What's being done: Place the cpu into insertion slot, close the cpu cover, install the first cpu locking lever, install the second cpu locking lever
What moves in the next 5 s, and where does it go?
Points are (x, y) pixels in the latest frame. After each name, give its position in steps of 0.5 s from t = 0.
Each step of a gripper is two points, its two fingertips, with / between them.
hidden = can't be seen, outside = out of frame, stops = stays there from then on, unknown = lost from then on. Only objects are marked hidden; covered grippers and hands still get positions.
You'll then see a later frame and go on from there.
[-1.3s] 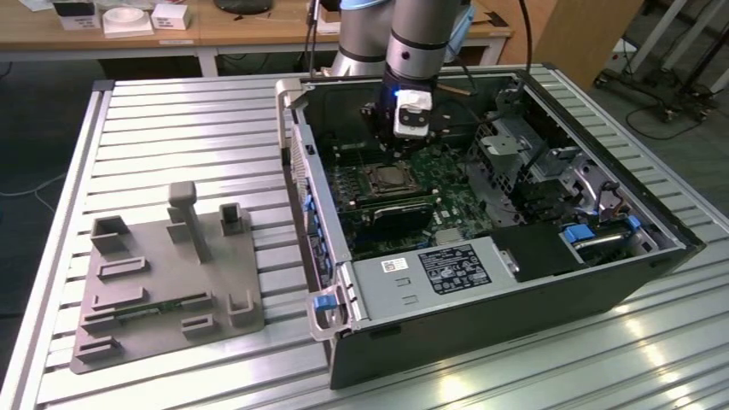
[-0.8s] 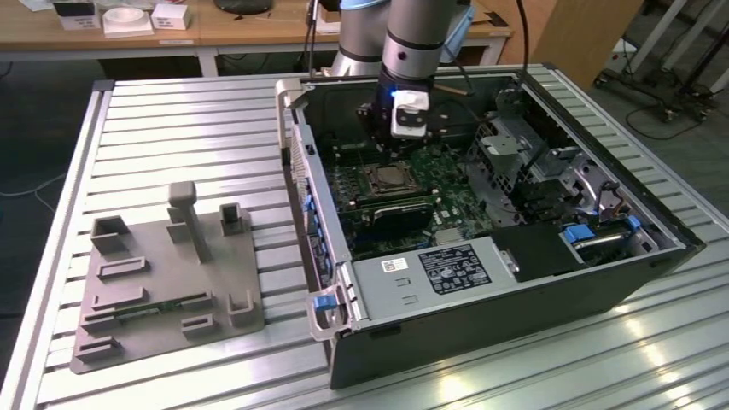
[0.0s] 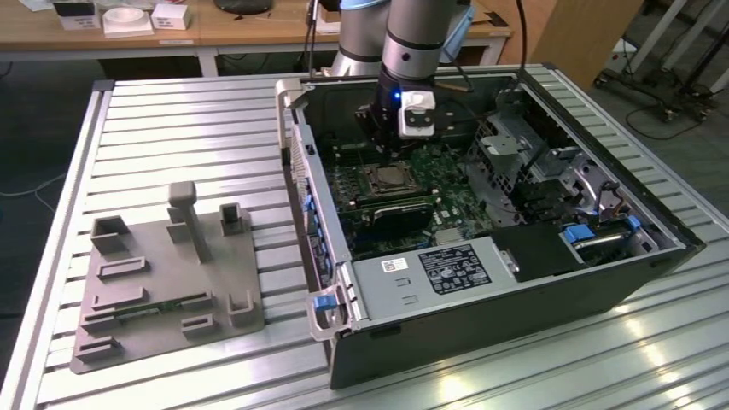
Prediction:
gripper: (386, 165)/(386, 165) (387, 165)/(386, 164) (389, 162)/(388, 162) (389, 162)/(389, 162) (388, 162)/(388, 162) (387, 162)/(386, 162) (380, 163)/(380, 163) (374, 164)/(374, 164) (372, 164)/(372, 164) (371, 164)/(371, 164) (366, 165)/(366, 165)

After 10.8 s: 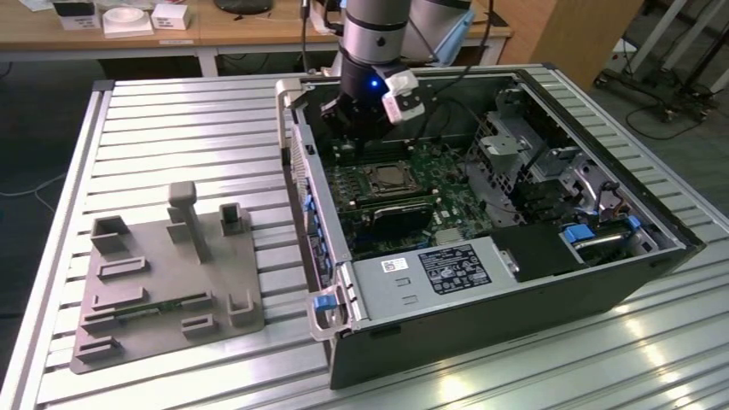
gripper: (359, 157)/(358, 157) (357, 155)/(357, 155) (356, 153)/(356, 153) (354, 151)/(354, 151) (352, 150)/(352, 150) (351, 148)/(350, 148) (350, 146)/(350, 146) (349, 145)/(349, 145) (351, 145)/(351, 145) stops

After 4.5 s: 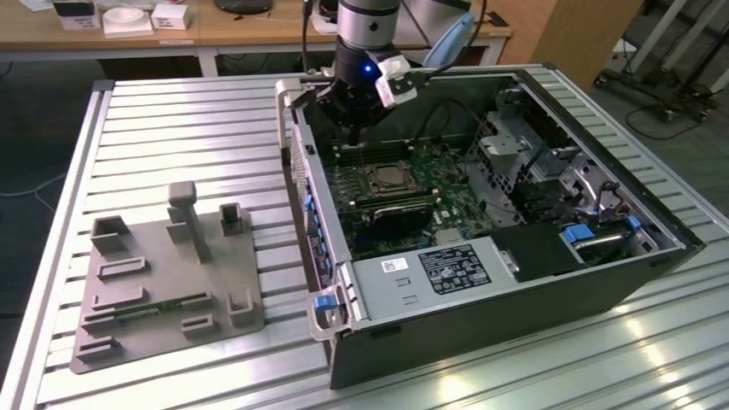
metal cpu locking lever: (361, 154) (362, 154) (363, 154) (365, 153) (367, 152) (368, 152) (371, 152) (376, 153) stops
gripper: (354, 145)/(354, 145) (355, 144)/(355, 144) (355, 144)/(355, 144) (356, 144)/(356, 144) (359, 144)/(359, 144) (365, 143)/(365, 143) (371, 143)/(371, 143) (375, 143)/(375, 143) stops

